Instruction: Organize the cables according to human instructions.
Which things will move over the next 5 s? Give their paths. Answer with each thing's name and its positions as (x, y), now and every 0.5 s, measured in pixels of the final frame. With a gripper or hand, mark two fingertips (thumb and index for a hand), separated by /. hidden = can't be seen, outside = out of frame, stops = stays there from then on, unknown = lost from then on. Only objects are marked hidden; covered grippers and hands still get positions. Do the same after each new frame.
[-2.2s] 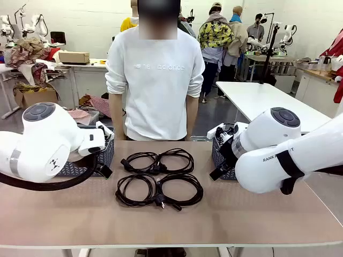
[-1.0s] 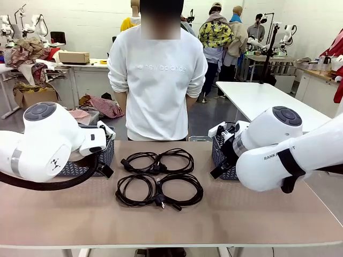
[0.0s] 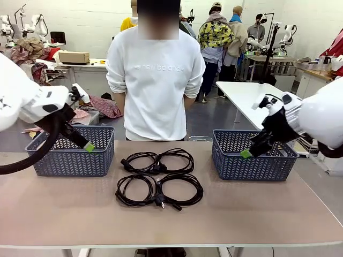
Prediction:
hand on the left: outside outside outside outside (128, 136)/(126, 142) (100, 114)/(98, 121) (90, 123)/(85, 133) (87, 127)/(81, 138) (87, 127)/(82, 138) stops
robot's left gripper: (92, 151)/(81, 139) (82, 145)/(73, 134) (74, 142)/(66, 131) (75, 143)/(66, 131) (75, 143)/(66, 131) (75, 143)/(66, 131) (75, 143)/(66, 131) (75, 143)/(66, 131) (87, 151)/(81, 136) (116, 177)/(115, 160) (129, 196)/(131, 179)
robot's right gripper: (249, 144)/(240, 156) (257, 140)/(252, 152) (259, 136)/(255, 147) stops

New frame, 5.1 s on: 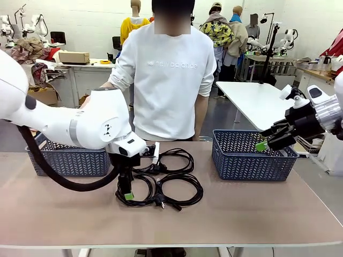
coiled black power cable: (138, 191) (138, 191) (138, 191) (138, 191) (138, 191) (138, 191) (138, 191) (138, 191) (138, 191) (139, 185) (133, 159)
hand on the left: (89, 127)/(84, 138) (91, 127)/(85, 138) (91, 127)/(86, 138) (93, 127)/(87, 137) (97, 126)/(89, 136) (98, 125)/(91, 136) (100, 125)/(92, 136) (100, 124)/(93, 135) (101, 124)/(94, 135) (104, 116)/(99, 125) (118, 121)/(115, 129)
robot's left gripper: (130, 198)/(132, 181) (127, 200)/(130, 183) (128, 201)/(131, 183) (128, 204)/(131, 186) (132, 208)/(136, 191) (132, 210)/(136, 192) (133, 212)/(137, 197) (134, 209)/(136, 200) (136, 207)/(136, 203) (135, 205)/(136, 202) (136, 177)/(137, 174)

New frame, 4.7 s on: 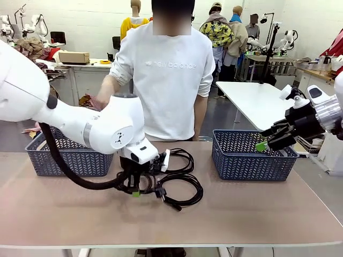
coiled black power cable: (139, 182) (129, 144) (103, 122) (94, 125) (85, 128) (80, 136) (79, 149) (79, 157) stops
hand on the left: (106, 110)/(103, 119) (126, 128)/(123, 136) (133, 139)/(131, 146) stops
robot's left gripper: (136, 199)/(137, 196) (132, 160)/(132, 157) (104, 134)/(104, 131) (83, 134)/(83, 131) (82, 136)/(82, 134) (82, 138)/(82, 136) (82, 139)/(79, 130) (84, 140)/(80, 128) stops

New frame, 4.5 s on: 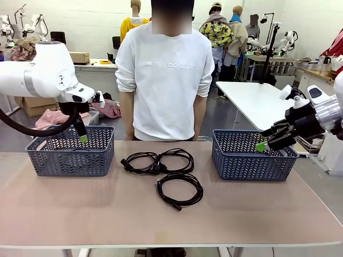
hand on the left: (133, 141)/(131, 147) (133, 141)/(131, 147) (133, 141)/(131, 147) (133, 141)/(131, 147) (133, 141)/(131, 147) (133, 141)/(131, 147) (127, 119)/(127, 126) (92, 122)/(86, 132) (91, 125)/(85, 135) stops
robot's left gripper: (84, 141)/(80, 129) (85, 141)/(80, 129) (94, 148)/(90, 135) (103, 170)/(97, 154) (106, 185)/(102, 167) (106, 184)/(103, 167) (106, 184)/(103, 167) (106, 184)/(103, 167) (106, 184)/(103, 167) (106, 184)/(103, 167) (121, 175)/(119, 157)

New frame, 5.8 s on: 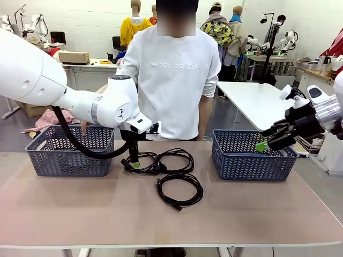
coiled black power cable: (141, 163) (141, 163) (141, 163) (141, 163) (141, 163) (141, 163) (141, 163) (141, 158) (138, 151) (128, 133) (113, 120)
hand on the left: (89, 125)/(85, 135) (90, 126)/(86, 136) (90, 127)/(86, 137) (90, 127)/(86, 137) (91, 127)/(87, 137) (91, 127)/(87, 137) (92, 127)/(88, 137) (97, 121)/(94, 131) (107, 111)/(103, 120) (125, 127)/(122, 135) (139, 140)/(137, 147)
robot's left gripper: (137, 166)/(137, 152) (138, 167)/(138, 153) (138, 170)/(139, 156) (135, 175)/(139, 162) (135, 177)/(140, 164) (135, 177)/(139, 166) (137, 174)/(139, 169) (137, 173)/(138, 170) (134, 163)/(135, 160) (131, 140)/(132, 138) (111, 129)/(111, 127)

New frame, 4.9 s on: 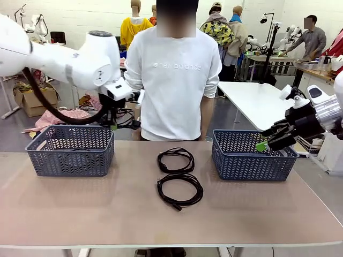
coiled black power cable: (119, 119) (89, 123) (87, 132) (84, 141) (84, 146) (84, 148) stops
robot's left gripper: (116, 129)/(117, 127) (86, 134)/(87, 132) (82, 140)/(82, 138) (82, 141)/(82, 139) (81, 143)/(81, 134) (82, 145)/(81, 132) (83, 145)/(81, 132) (84, 145)/(82, 132) (101, 145)/(98, 132) (115, 154)/(111, 140) (120, 166)/(117, 152)

